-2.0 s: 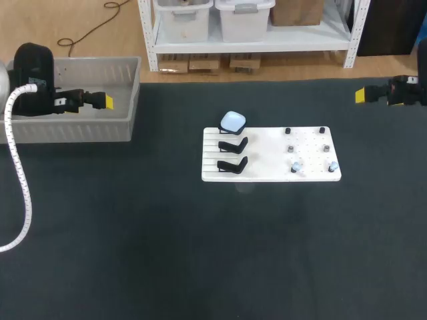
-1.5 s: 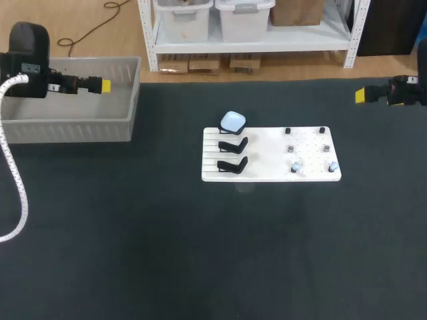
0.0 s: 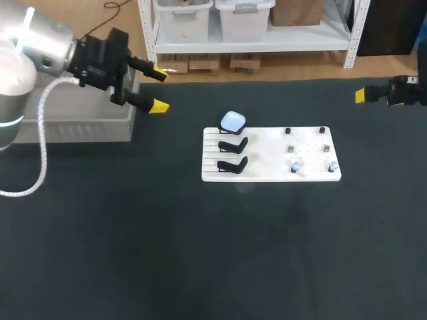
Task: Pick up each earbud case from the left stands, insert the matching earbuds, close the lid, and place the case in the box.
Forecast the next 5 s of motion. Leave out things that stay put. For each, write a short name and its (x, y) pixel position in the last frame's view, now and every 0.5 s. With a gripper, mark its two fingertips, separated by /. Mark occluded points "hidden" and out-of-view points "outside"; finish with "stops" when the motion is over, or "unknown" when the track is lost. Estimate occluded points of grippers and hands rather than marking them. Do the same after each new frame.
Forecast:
robot's left gripper: (165, 78)/(165, 106) (183, 92)/(179, 119) (195, 101)/(190, 127) (205, 109)/(202, 134) (218, 112)/(216, 135) (223, 112)/(222, 132) (226, 113)/(225, 130) (228, 114)/(227, 131) (231, 116)/(230, 130) (231, 117)/(230, 129) (231, 120)/(231, 127)

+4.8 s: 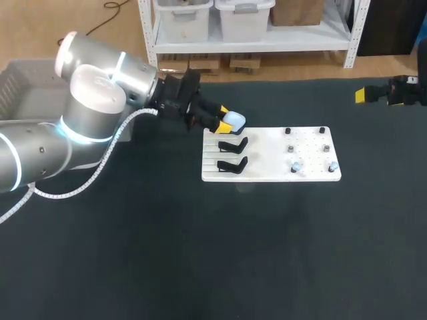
light blue earbud case: (234, 121) (231, 114) (223, 97) (219, 88) (219, 90) (224, 97) (224, 104) (222, 109) stops
robot's left gripper: (231, 118)/(230, 128) (231, 118)/(230, 125) (222, 92)/(221, 98) (214, 88)/(212, 95) (212, 89)/(212, 97) (225, 97)/(224, 105) (224, 106)/(223, 113) (221, 109)/(221, 117) stops
robot's right gripper: (358, 99)/(388, 102) (358, 99)/(388, 102) (358, 99)/(388, 102) (358, 99)/(388, 102) (358, 99)/(388, 102) (340, 104)/(369, 101) (303, 113)/(332, 102) (269, 124)/(301, 109) (246, 128)/(281, 112) (228, 122)/(264, 110) (224, 119)/(260, 109)

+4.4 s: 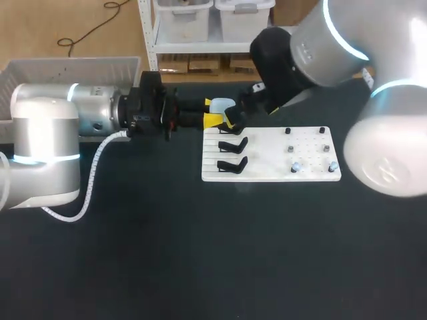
robot's right gripper: (230, 123)/(266, 111) (224, 120)/(260, 109) (225, 117)/(261, 107) (227, 113)/(264, 104) (230, 101)/(267, 92) (256, 89)/(295, 77) (305, 132)/(344, 116) (318, 162)/(355, 145) (331, 174)/(350, 160) (331, 173)/(344, 161) (332, 171)/(342, 161)

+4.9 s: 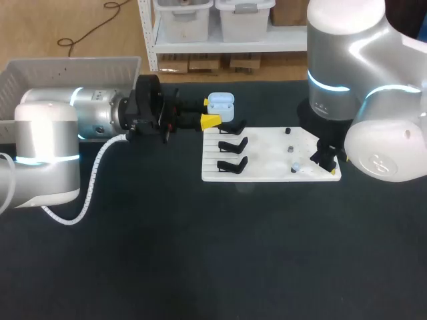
light blue earbud case: (221, 108) (221, 108) (221, 108) (221, 108) (221, 108) (221, 108) (221, 108) (224, 111) (227, 115) (229, 118) (230, 120)
light blue earbud: hidden hidden hidden hidden (326, 130) (291, 102) (274, 94) (263, 96) (252, 99) (242, 103) (236, 108)
robot's left gripper: (222, 109)/(220, 117) (222, 109)/(220, 117) (222, 109)/(220, 117) (222, 109)/(220, 117) (222, 109)/(220, 117) (222, 109)/(220, 117) (222, 109)/(220, 117) (222, 109)/(220, 117) (229, 117)/(228, 125) (230, 119)/(229, 127) (230, 122)/(229, 130)
robot's right gripper: (332, 171)/(342, 160) (331, 173)/(340, 163) (334, 172)/(339, 166) (333, 169)/(338, 164) (327, 146)/(333, 142) (288, 102)/(296, 100) (270, 99)/(278, 96) (256, 94)/(265, 93) (242, 97)/(251, 98) (241, 107)/(250, 108) (233, 110)/(241, 111)

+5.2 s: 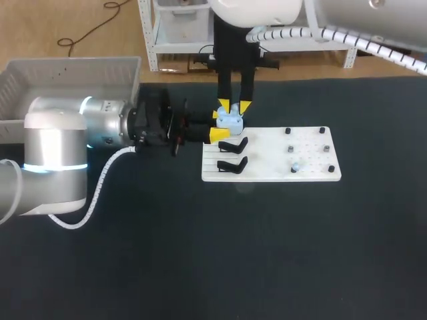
light blue earbud case: (230, 121) (231, 121) (231, 121) (231, 121) (231, 121) (231, 121) (231, 121) (223, 121) (217, 122) stops
light blue earbud: (235, 110) (235, 113) (235, 114) (236, 116) (236, 118) (237, 119) (237, 119) (229, 120) (223, 122) stops
robot's left gripper: (230, 122)/(229, 131) (231, 122)/(230, 130) (231, 122)/(230, 130) (231, 122)/(230, 130) (231, 122)/(230, 130) (231, 122)/(230, 130) (231, 122)/(230, 130) (225, 122)/(224, 130) (216, 124)/(215, 133) stops
robot's right gripper: (232, 112)/(241, 113) (232, 117)/(240, 117) (232, 117)/(240, 118) (234, 117)/(242, 118) (230, 118)/(243, 120) (226, 102)/(251, 104) (261, 111)/(294, 115) (280, 133)/(307, 140) (288, 155)/(311, 161) (288, 165)/(306, 172) (290, 167)/(306, 173)

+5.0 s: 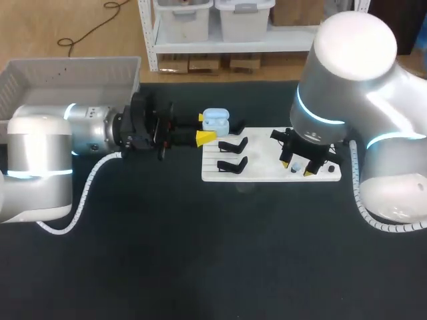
light blue earbud: (296, 167) (296, 167) (296, 167) (296, 167) (295, 158) (290, 130) (273, 107) (244, 108) (216, 109) (212, 114) (211, 118)
robot's right gripper: (290, 167)/(306, 173) (292, 165)/(305, 171) (293, 166)/(303, 170) (294, 168)/(301, 171) (294, 163)/(301, 166) (288, 129)/(296, 131) (265, 106)/(273, 106) (229, 108)/(237, 106) (211, 111)/(219, 108) (207, 116)/(214, 113) (207, 118)/(214, 115)

